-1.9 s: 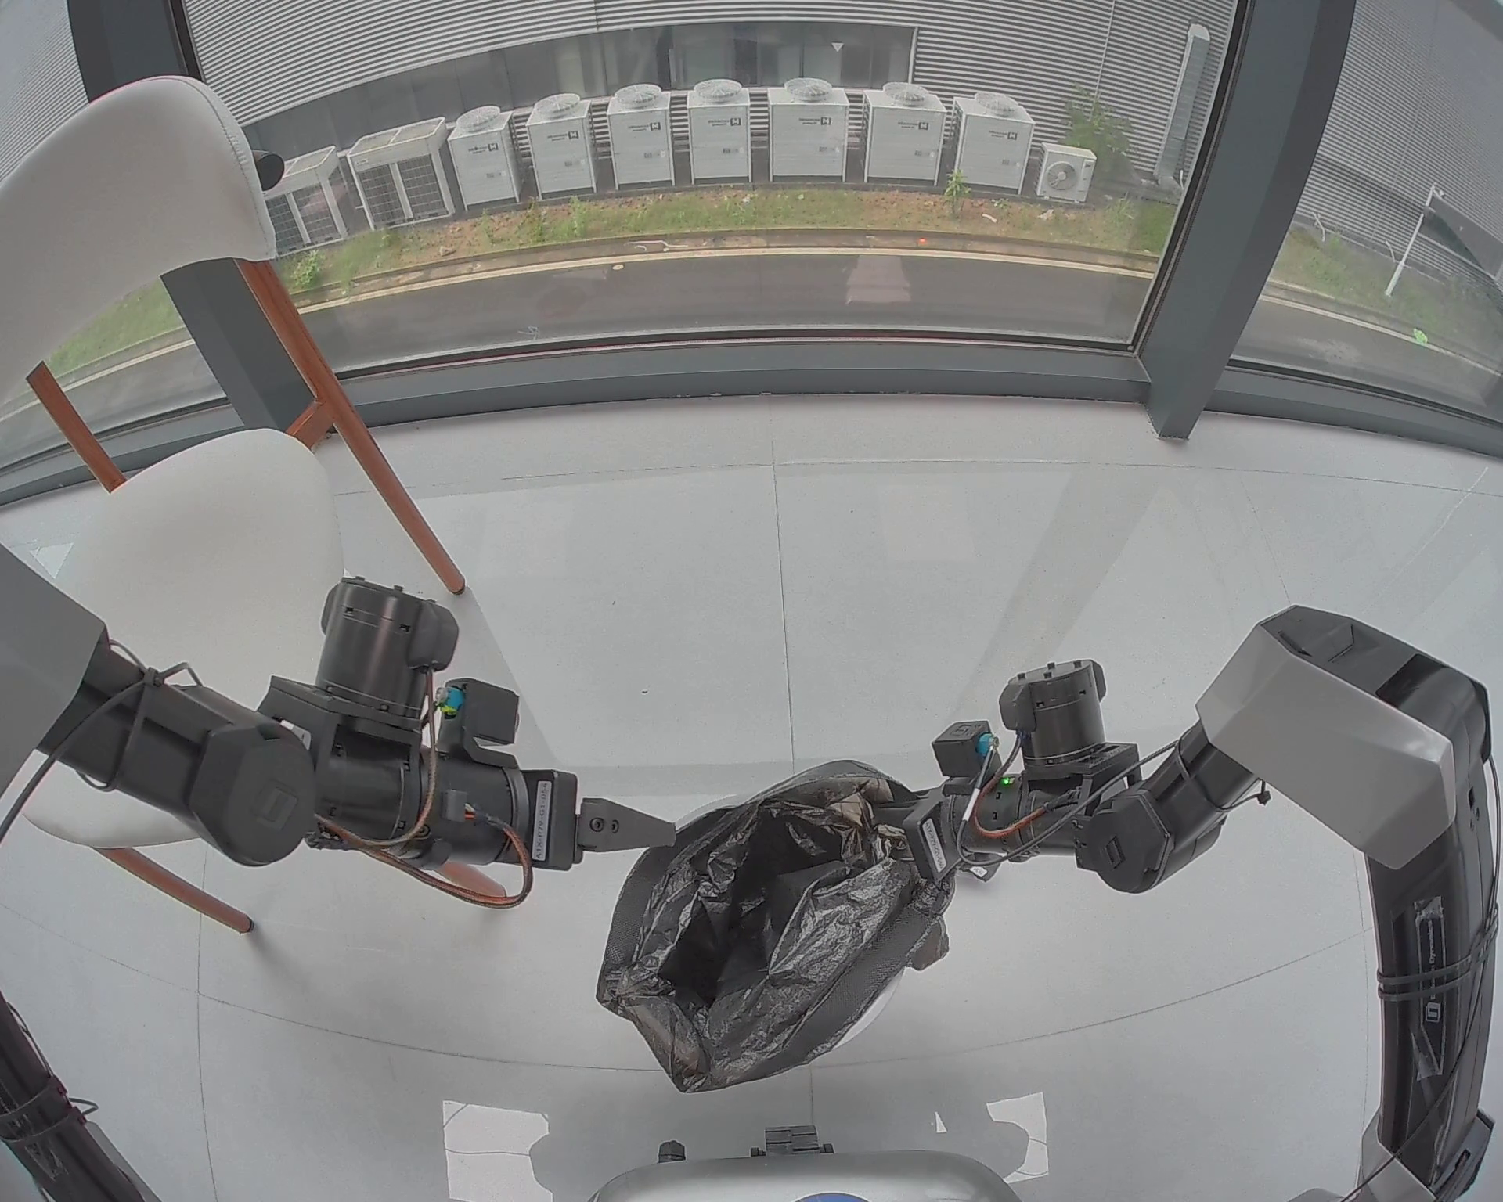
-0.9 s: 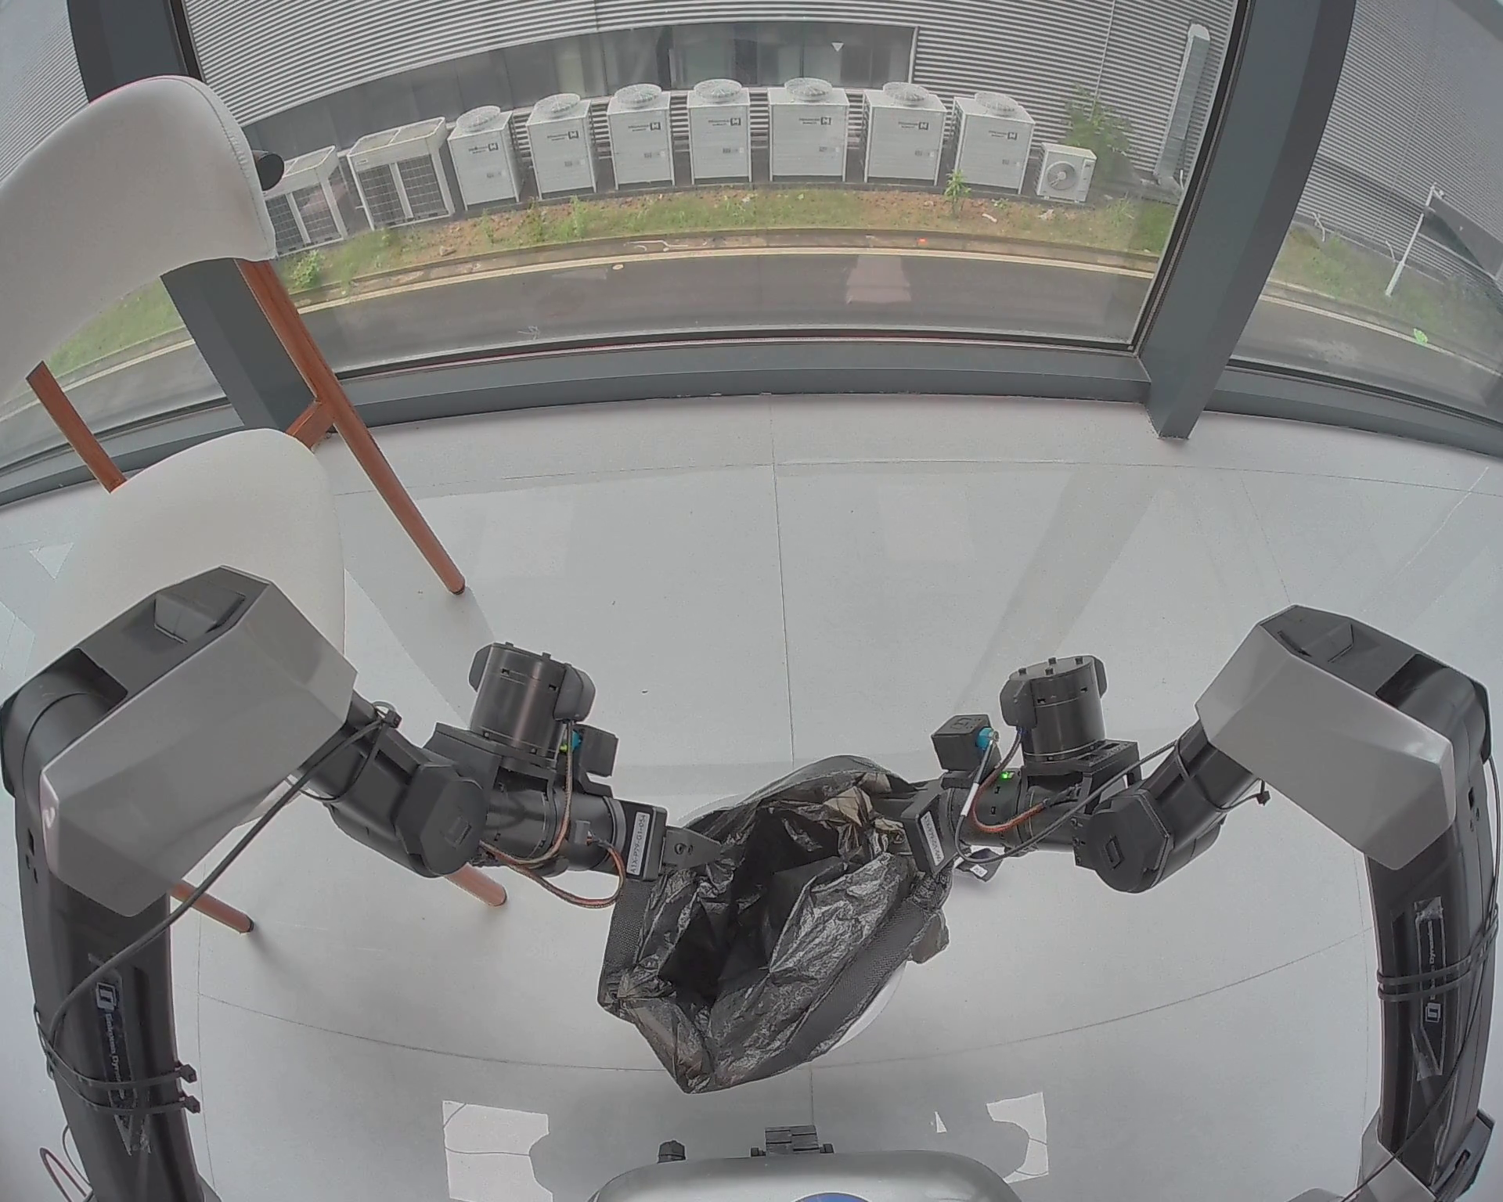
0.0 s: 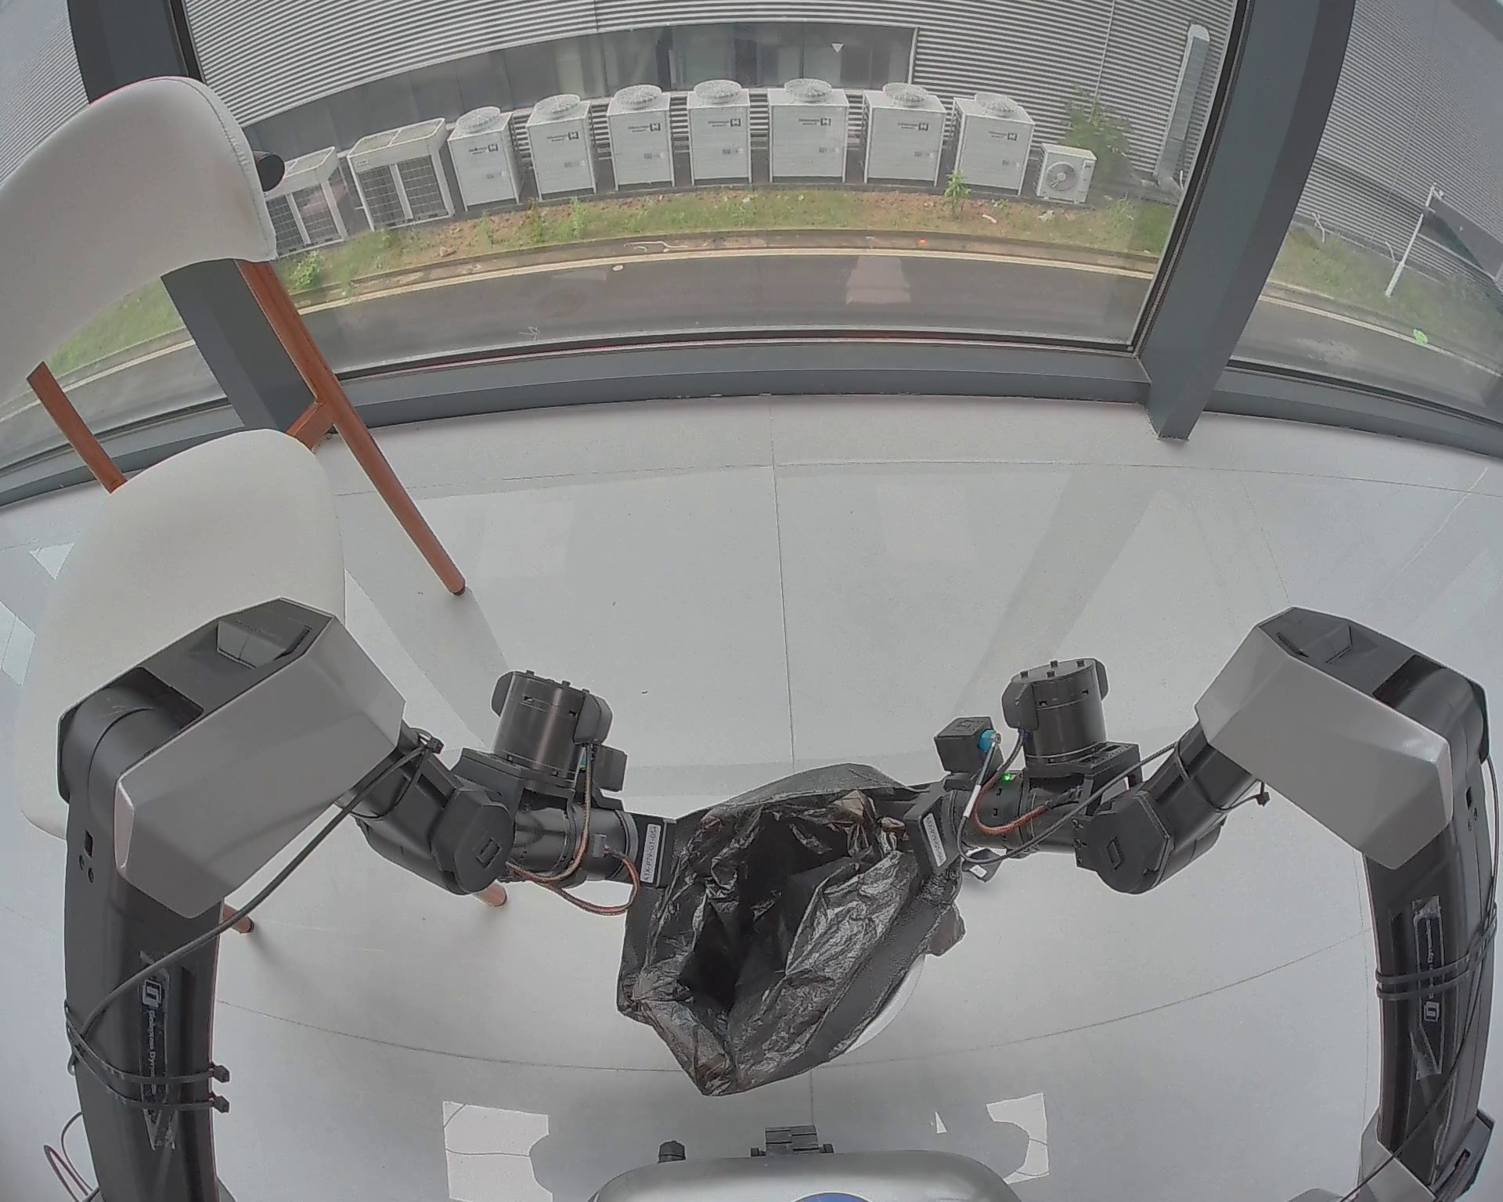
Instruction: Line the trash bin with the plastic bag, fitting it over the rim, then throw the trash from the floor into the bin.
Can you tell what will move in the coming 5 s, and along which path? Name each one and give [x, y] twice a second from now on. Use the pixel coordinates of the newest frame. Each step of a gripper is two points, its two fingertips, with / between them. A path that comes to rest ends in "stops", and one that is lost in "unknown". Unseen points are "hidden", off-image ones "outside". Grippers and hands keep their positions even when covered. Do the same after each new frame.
robot's left gripper: [657, 847]/[663, 848] [656, 839]/[662, 840] [654, 831]/[660, 831] [654, 822]/[659, 823] [656, 807]/[662, 807] stops
robot's right gripper: [878, 796]/[881, 794] [874, 790]/[878, 786] [855, 811]/[930, 756] [881, 880]/[969, 855] [834, 888]/[941, 893] [832, 928]/[943, 926] [822, 938]/[932, 934] [799, 926]/[906, 924] [801, 925]/[908, 923] [820, 916]/[869, 916] [854, 903]/[859, 903]

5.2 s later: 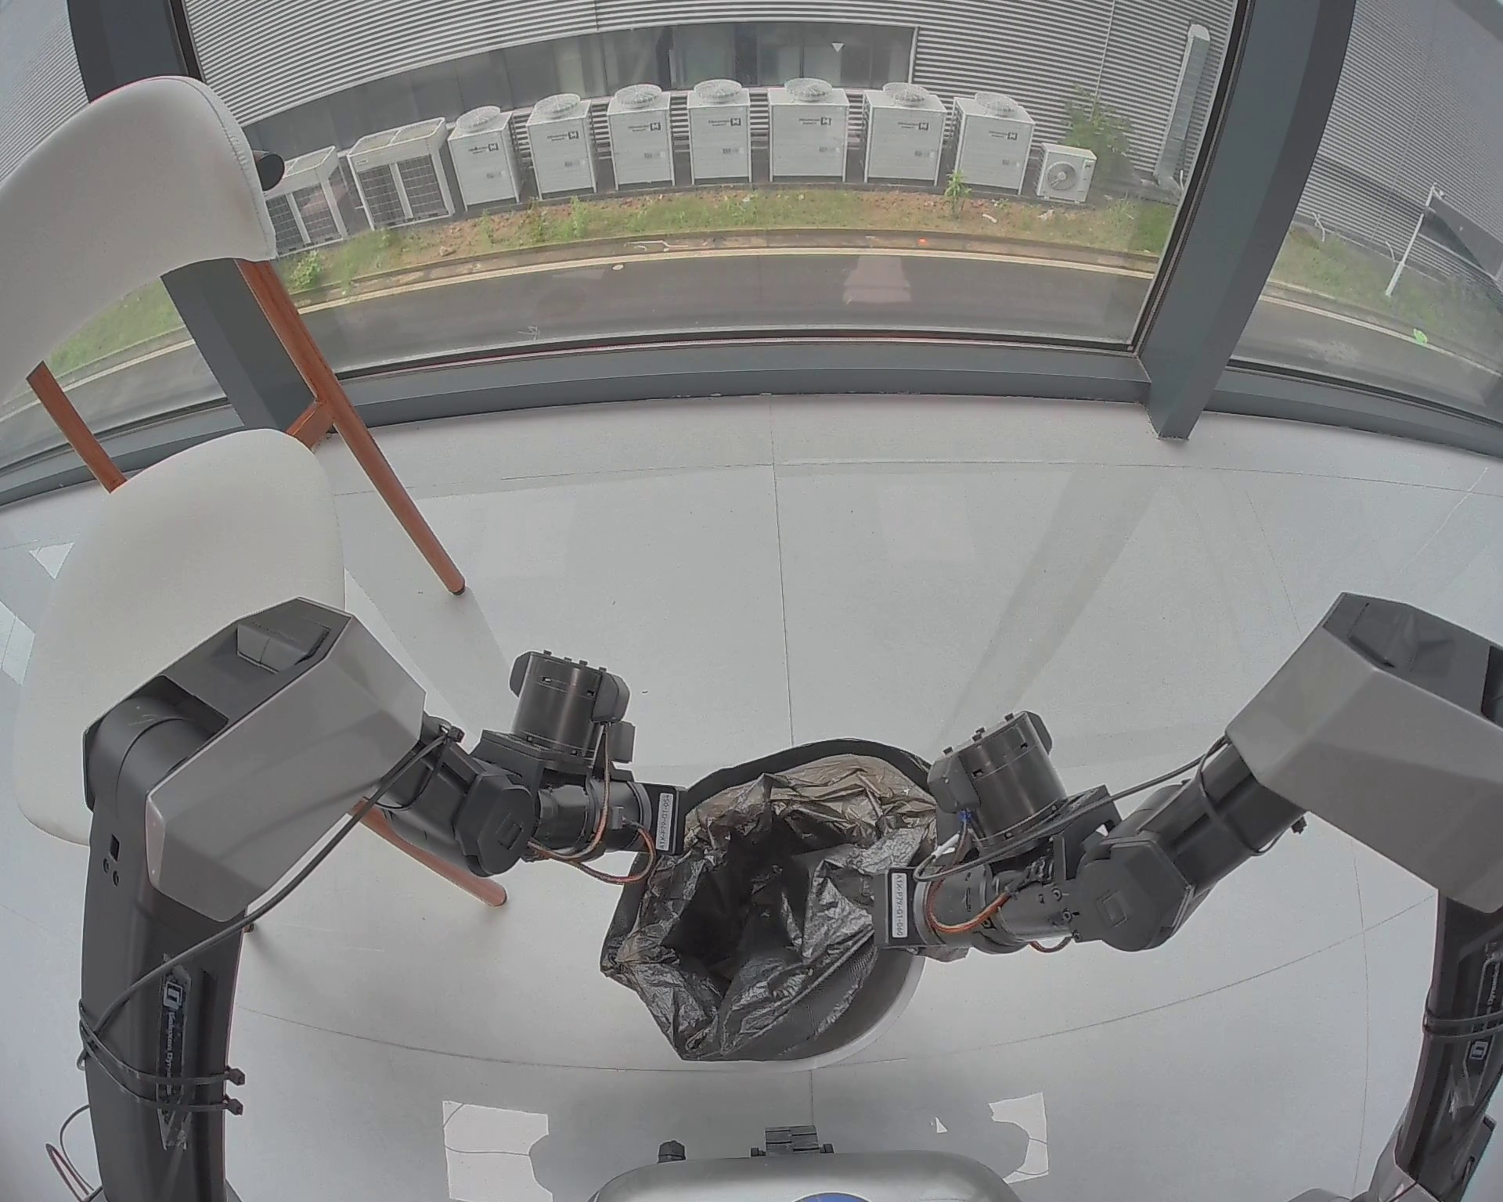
black plastic bag: [773, 901] [784, 908] [774, 914] [766, 916] [758, 918] stops
robot's left gripper: [665, 813]/[670, 814] [663, 814]/[668, 815] [638, 796]/[644, 796] [649, 802]/[654, 802] [650, 795]/[655, 795] [646, 811]/[652, 811] [645, 814]/[650, 814] [643, 825]/[648, 825] [634, 818]/[640, 818] [635, 804]/[640, 803] [635, 802]/[640, 802]
robot's right gripper: [875, 910]/[880, 910] [934, 961]/[938, 961] [915, 968]/[920, 968] [856, 965]/[861, 964] [852, 978]/[857, 978] [823, 1000]/[828, 999] [770, 1004]/[894, 989] [848, 1028]/[968, 1006] [807, 986]/[919, 972] [832, 964]/[928, 937] [831, 995]/[918, 953]

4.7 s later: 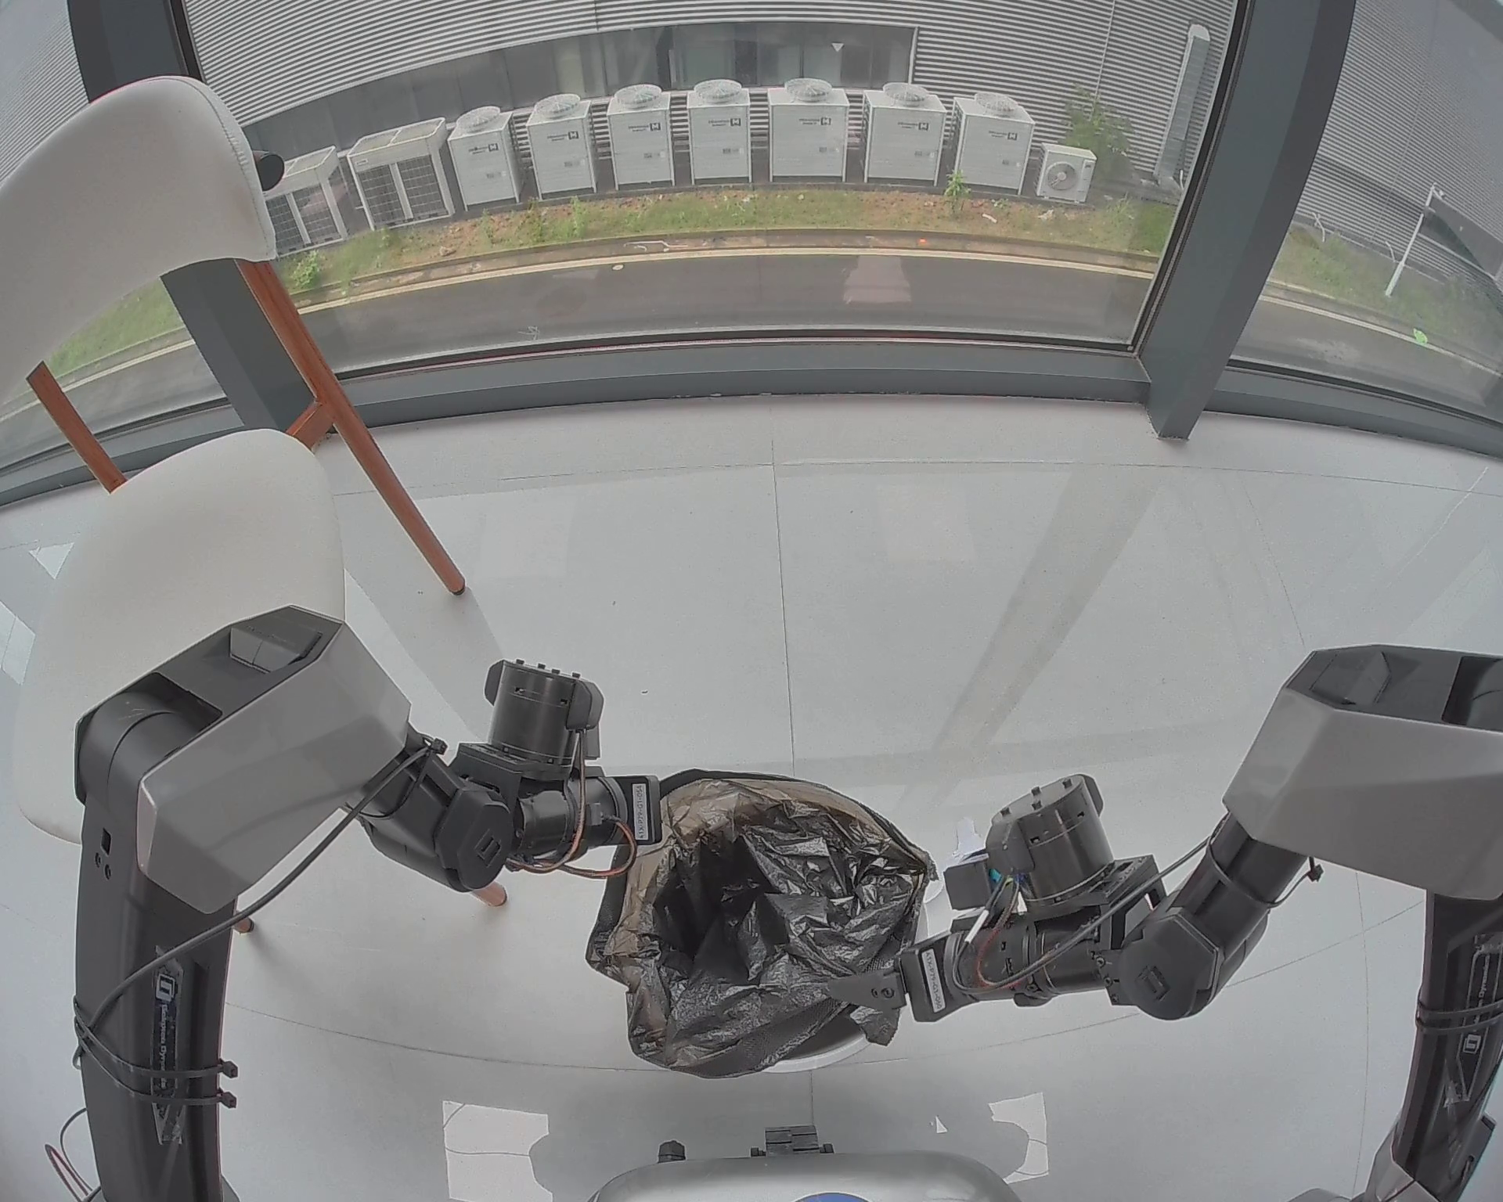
robot's right gripper: [833, 981]/[925, 944] [819, 986]/[905, 943] [813, 984]/[899, 943] [847, 962]/[863, 954] [853, 952]/[857, 950] [886, 995]/[891, 993] [878, 1005]/[890, 996] [815, 1017]/[894, 957] [789, 1024]/[865, 964] [766, 1028]/[840, 966] [752, 1036]/[824, 969]

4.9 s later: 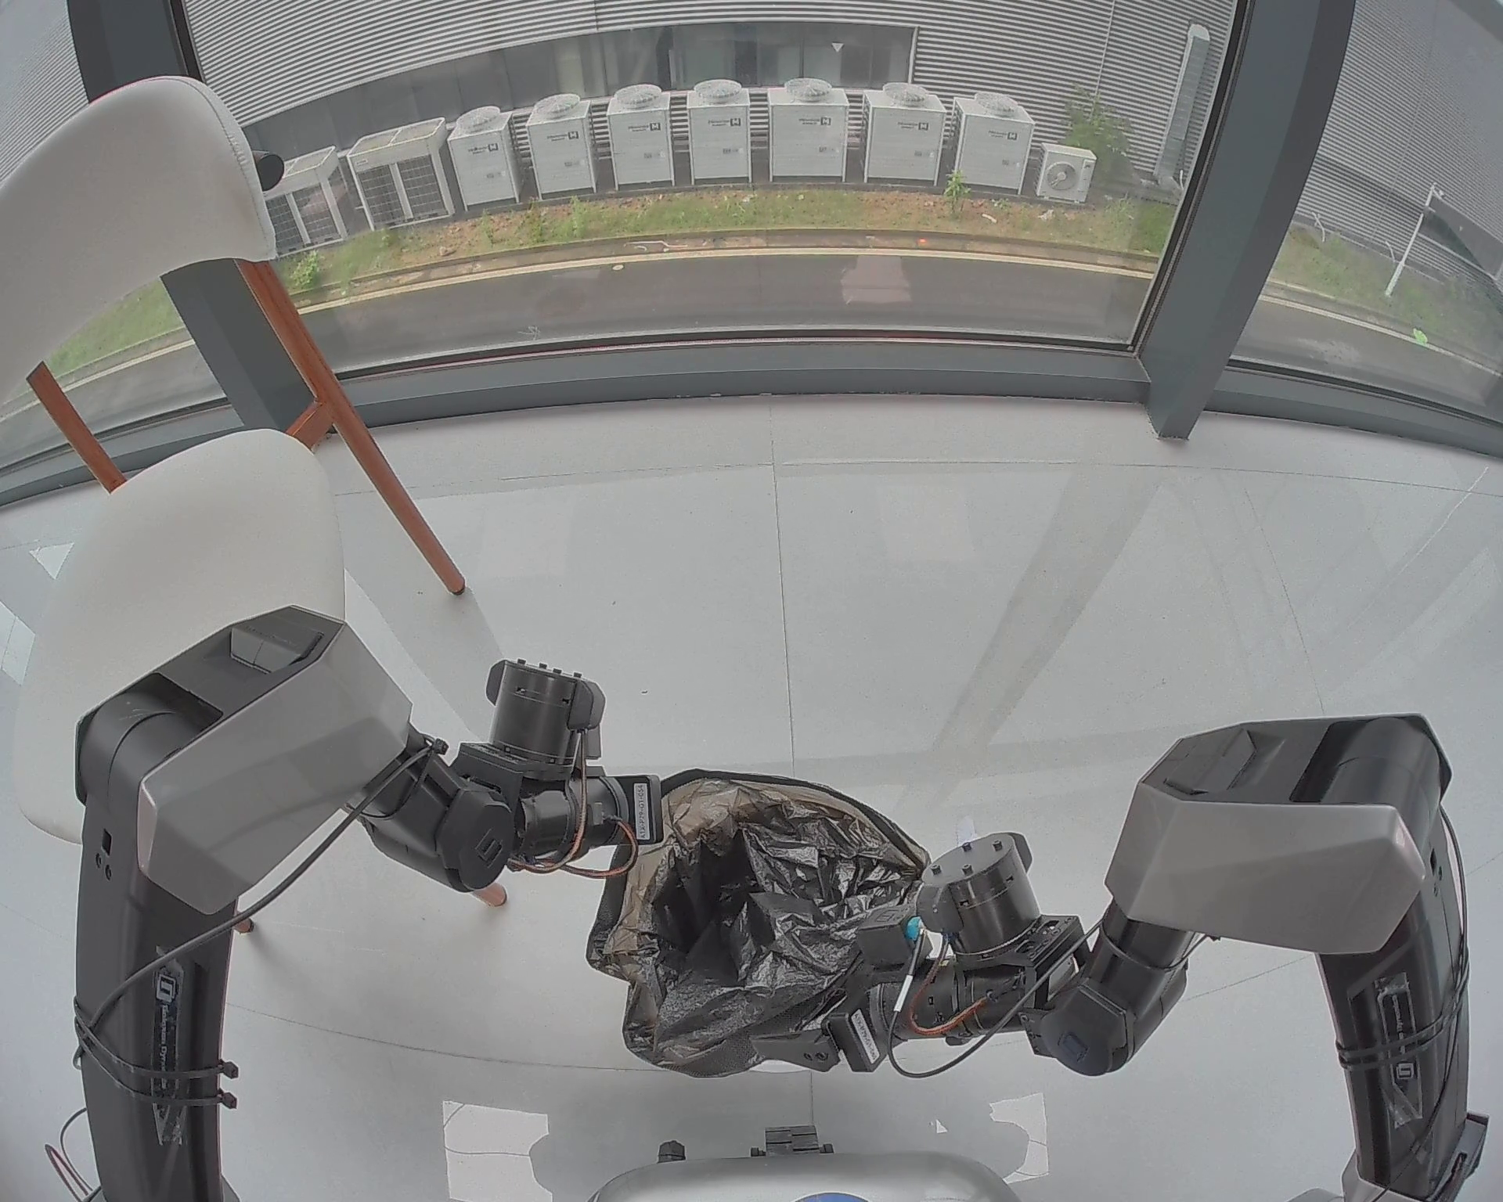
robot's right gripper: [755, 1035]/[827, 968] [746, 1034]/[817, 966] [778, 1009]/[791, 996] [790, 988]/[794, 985] [796, 981]/[800, 977] [839, 1018]/[843, 1014] [852, 1030]/[865, 1018] [797, 1036]/[873, 969] [796, 991]/[852, 943] [828, 959]/[832, 956] [875, 1030]/[878, 1027]

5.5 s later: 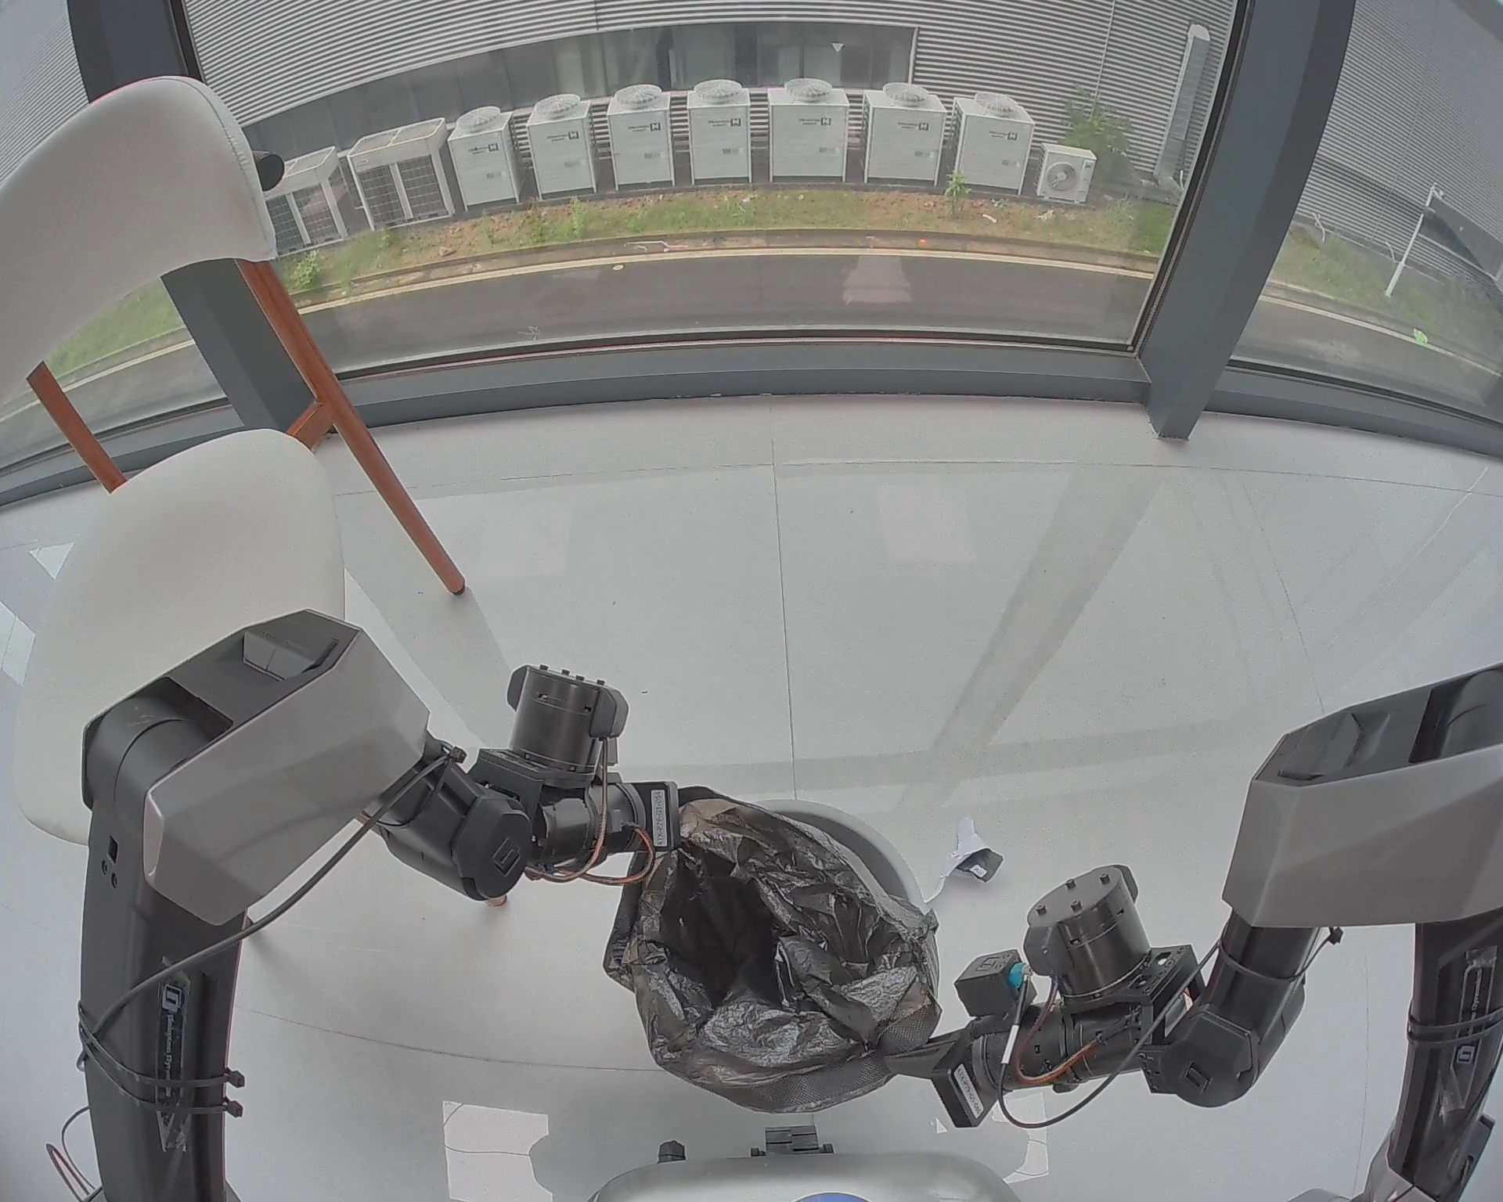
black plastic bag: [773, 953] [770, 951] [770, 939] [773, 932] stops
robot's left gripper: [650, 809]/[655, 809] [651, 798]/[657, 798] [659, 787]/[665, 787] [661, 790]/[667, 790] [661, 788]/[667, 788] [660, 787]/[665, 787] [664, 779]/[670, 779] [674, 780]/[680, 780] [623, 786]/[726, 779] [622, 780]/[726, 773] [612, 771]/[715, 758]
robot's right gripper: [890, 1060]/[893, 1056] [898, 1069]/[901, 1065] [885, 1047]/[889, 1044] [893, 1038]/[896, 1035] [869, 1049]/[923, 1004] [875, 1056]/[950, 987] [866, 941]/[945, 876] [895, 865]/[975, 811] [885, 878]/[963, 824] [904, 883]/[964, 841] [944, 842]/[948, 840]

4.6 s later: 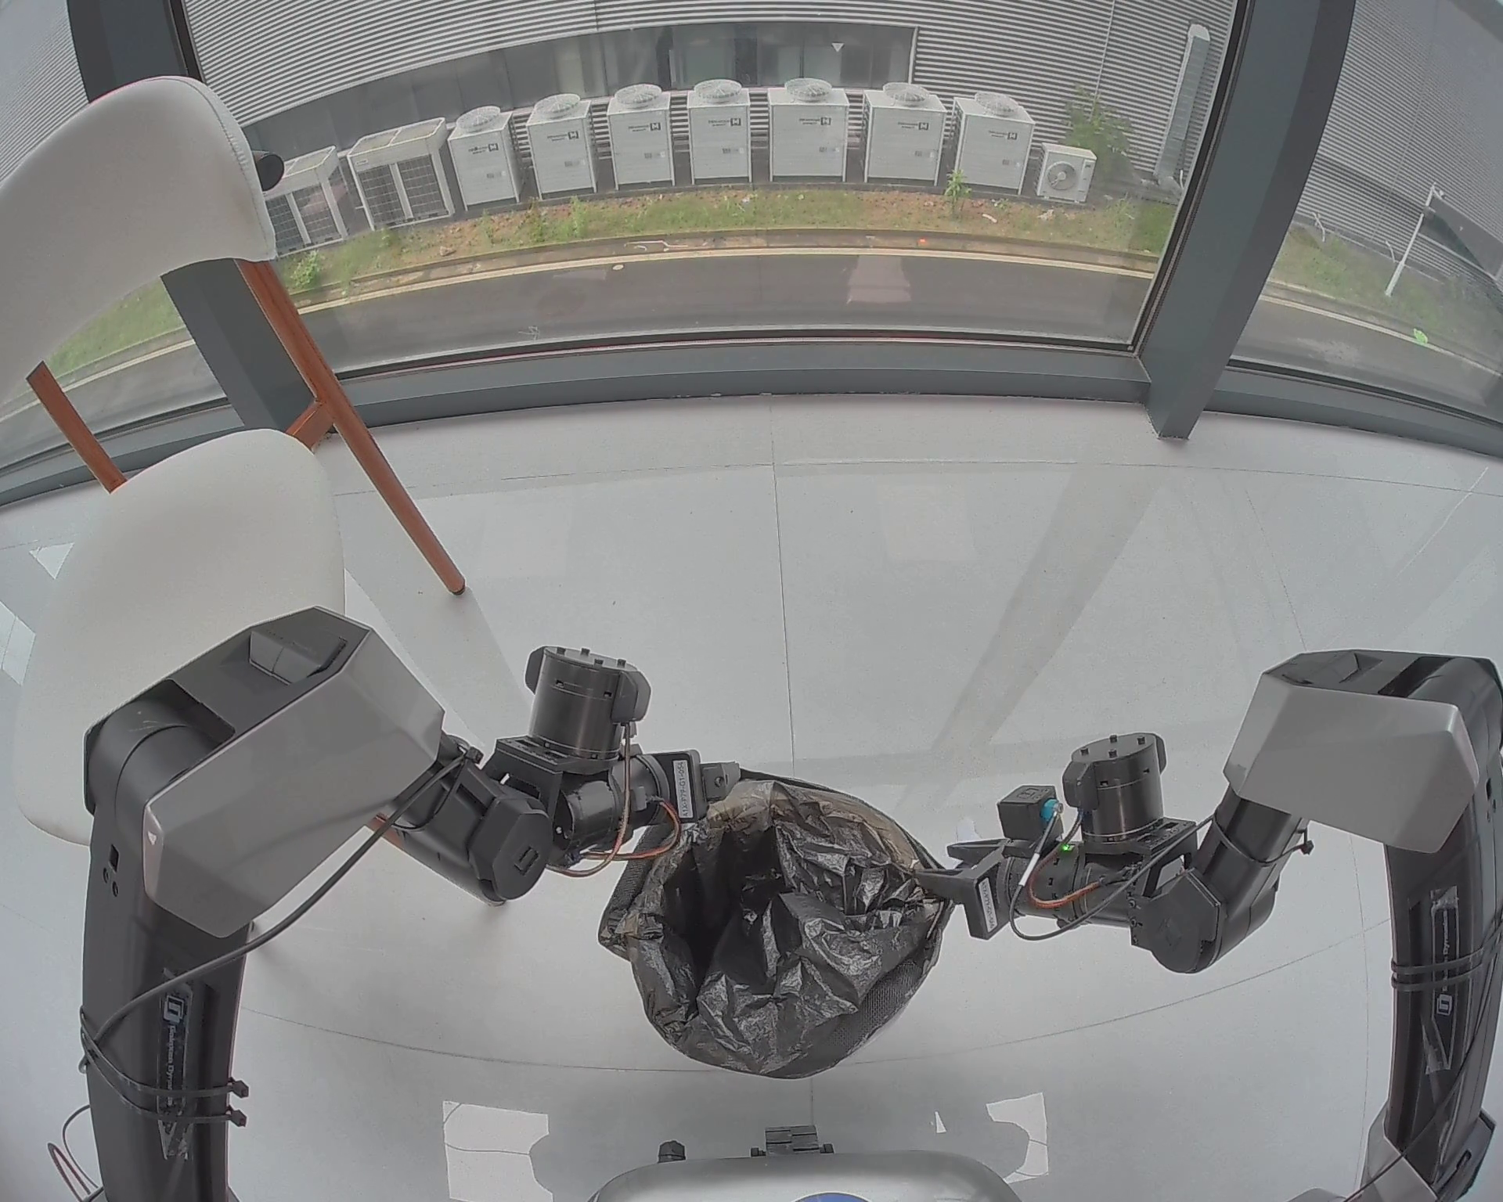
robot's left gripper: [623, 776]/[726, 768] [610, 772]/[714, 759] [601, 754]/[705, 732] [592, 722]/[697, 696] [583, 706]/[689, 674] [567, 720]/[675, 685] [522, 753]/[630, 714] [495, 745]/[601, 703] [495, 747]/[600, 706] stops
robot's right gripper: [921, 868]/[950, 848] [946, 843]/[950, 841] [949, 860]/[953, 858] [951, 870]/[955, 868] [946, 866]/[962, 853] [954, 928]/[1032, 879] [906, 928]/[940, 905] [927, 943]/[930, 941] [914, 964]/[917, 962] [904, 944]/[908, 942] [913, 944]/[916, 942]

